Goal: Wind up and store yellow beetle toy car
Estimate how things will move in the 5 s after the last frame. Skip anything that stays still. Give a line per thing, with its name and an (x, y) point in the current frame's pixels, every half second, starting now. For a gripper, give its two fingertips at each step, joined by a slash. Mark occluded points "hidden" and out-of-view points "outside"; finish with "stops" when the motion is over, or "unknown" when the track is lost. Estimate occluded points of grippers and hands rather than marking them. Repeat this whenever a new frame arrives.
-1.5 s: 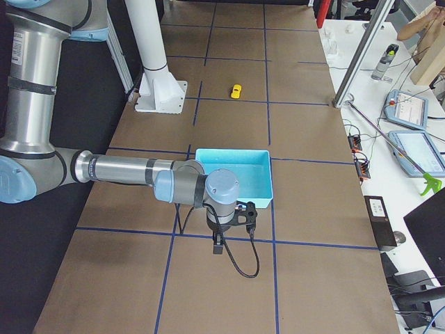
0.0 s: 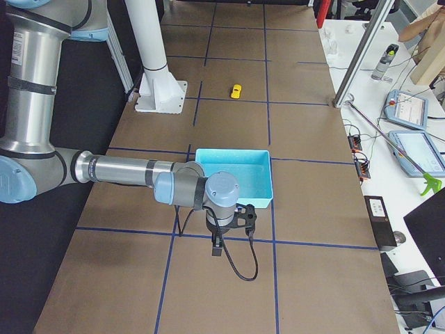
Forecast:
robot's left gripper: outside/(249, 4) (255, 2)/(248, 7) (257, 5)/(247, 11) (258, 16)/(246, 20) (253, 31)/(239, 31) (251, 45)/(237, 44) (249, 59)/(234, 58) (246, 72)/(231, 70) (244, 80)/(229, 78) (245, 84)/(231, 82) (246, 86)/(231, 84)

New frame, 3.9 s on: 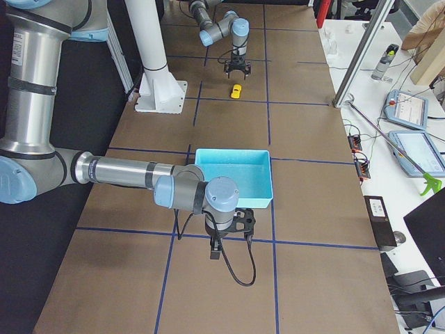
robot's left gripper: (244, 79)/(230, 77) (245, 83)/(230, 82) (246, 85)/(231, 84) (245, 88)/(230, 86) (243, 90)/(229, 89) (243, 90)/(229, 89) (241, 91)/(230, 89) (241, 89)/(234, 88) (245, 87)/(238, 86) stops

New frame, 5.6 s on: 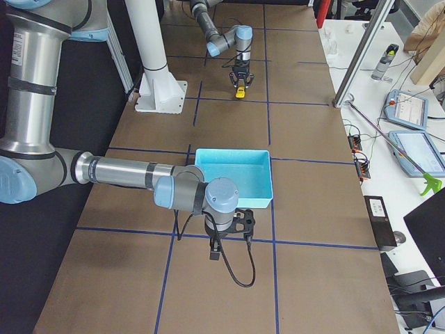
yellow beetle toy car: (241, 91) (241, 90) (243, 85) (244, 81) (241, 93) (234, 122) (229, 145) (228, 147) stops
robot's left gripper: (245, 91)/(238, 91) (245, 89)/(238, 89) (246, 85)/(240, 84) (249, 77)/(240, 76) (251, 72)/(238, 71) (253, 69)/(239, 68) (257, 56)/(243, 55) (258, 34)/(245, 35) (264, 9)/(255, 14) outside outside
robot's right gripper: (216, 228)/(214, 254) (216, 228)/(214, 254) (216, 228)/(214, 254) (216, 228)/(214, 254) (216, 228)/(214, 254) (216, 228)/(214, 254) (216, 228)/(214, 254) (216, 228)/(214, 254) (216, 230)/(214, 255) (223, 211)/(223, 237) (227, 156)/(235, 178)

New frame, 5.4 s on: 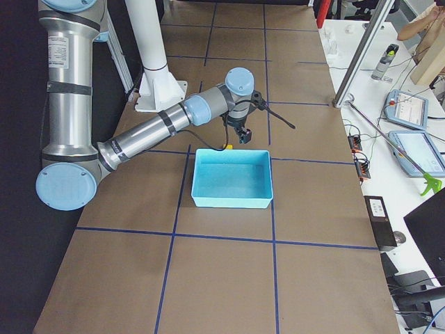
yellow beetle toy car: (227, 150) (227, 150) (227, 150) (227, 150) (227, 150) (227, 150) (227, 150) (227, 150) (226, 149) (225, 148) (226, 137)
robot's right gripper: (227, 126)/(241, 141) (218, 132)/(238, 138) (216, 132)/(236, 134) (222, 131)/(241, 131) (221, 142)/(239, 142) (220, 150)/(238, 150) (217, 147)/(234, 148) (216, 150)/(234, 151) (217, 152)/(233, 153) (220, 151)/(230, 151) (222, 135)/(231, 135)

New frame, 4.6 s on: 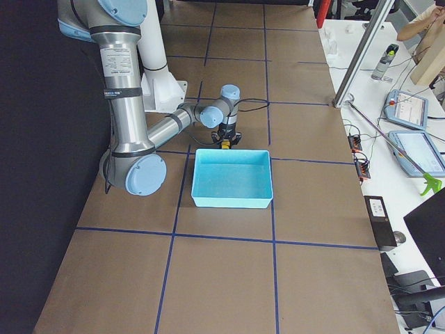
yellow beetle toy car: (225, 148) (226, 135) (227, 134) (225, 154) (224, 170) (225, 176) (227, 182) stops
robot's right gripper: (221, 150)/(229, 150) (222, 131)/(231, 132) (222, 132)/(232, 132) (219, 154)/(229, 154) (219, 171)/(229, 171) (221, 181)/(231, 181) (222, 182)/(231, 182) (222, 180)/(231, 180) (219, 179)/(233, 179) (219, 174)/(239, 175) (227, 177)/(248, 181)

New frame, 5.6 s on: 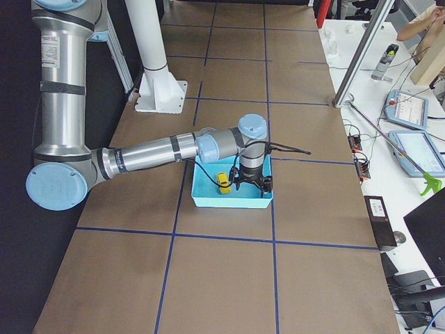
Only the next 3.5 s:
robot's right gripper: (240, 190)/(262, 197) (247, 197)/(270, 204) (244, 207)/(266, 219) (232, 211)/(237, 236) (233, 208)/(226, 233) (239, 220)/(234, 246) (238, 222)/(234, 248) (232, 225)/(227, 250)

